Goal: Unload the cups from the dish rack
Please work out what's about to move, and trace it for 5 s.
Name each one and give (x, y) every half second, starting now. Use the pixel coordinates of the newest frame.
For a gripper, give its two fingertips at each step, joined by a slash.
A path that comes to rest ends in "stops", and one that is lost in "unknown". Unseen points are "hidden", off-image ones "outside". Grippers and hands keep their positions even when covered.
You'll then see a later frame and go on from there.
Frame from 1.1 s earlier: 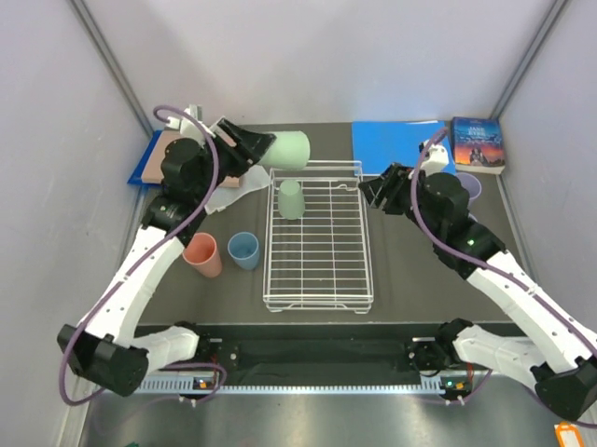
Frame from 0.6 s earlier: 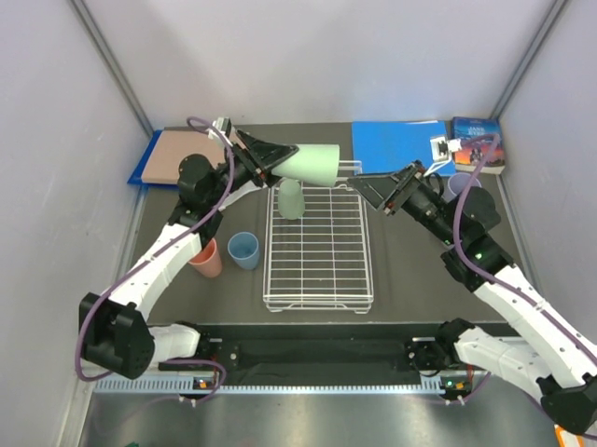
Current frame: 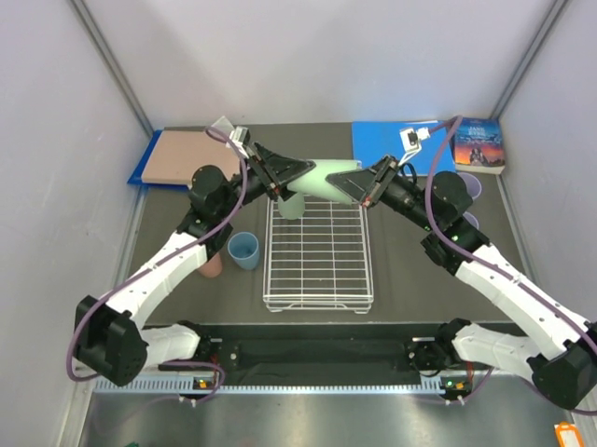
large green cup: (324, 180) (396, 174) (411, 192) (409, 205) (410, 198) stops
small green cup: (291, 199) (291, 199) (291, 199) (291, 199) (291, 199) (291, 199) (291, 199) (291, 199) (291, 199) (287, 199) (314, 170)
robot's left gripper: (314, 176)/(314, 164) (282, 200)/(300, 182) (264, 204)/(285, 188) (259, 208)/(282, 193) (259, 210)/(282, 195) (259, 211)/(283, 196) (254, 202)/(283, 189) (266, 193)/(297, 189) (276, 196)/(307, 193) (275, 198)/(299, 197) (304, 171)/(316, 162)
robot's right gripper: (330, 176)/(330, 176) (391, 165)/(393, 165) (400, 184)/(401, 184) (397, 199)/(398, 199) (399, 189)/(400, 190) (393, 188)/(401, 191) (380, 140)/(404, 153) (361, 173)/(387, 179) (362, 175)/(388, 180) (361, 181)/(386, 185) (368, 180)/(385, 186)

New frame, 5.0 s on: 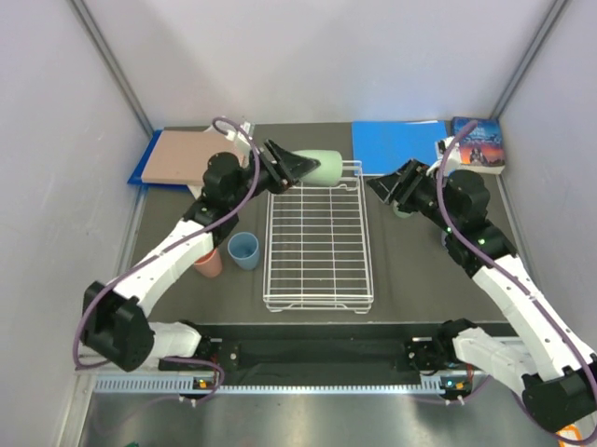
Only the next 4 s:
small green cup: (316, 168) (329, 177) (351, 193) (384, 218) (415, 243) (411, 241) (414, 237) (412, 236) (410, 233)
robot's left gripper: (308, 172)/(318, 163) (326, 182)/(328, 171) (335, 189)/(338, 177) (313, 178)/(329, 164) (294, 199)/(314, 185) (280, 206)/(302, 192) stops
robot's right gripper: (368, 181)/(382, 185) (349, 189)/(359, 190) (338, 190)/(340, 190) (384, 179)/(386, 179) (398, 242)/(400, 243) (397, 242)/(399, 242) (399, 236)/(401, 236) (395, 235)/(399, 237) (396, 222)/(403, 226)

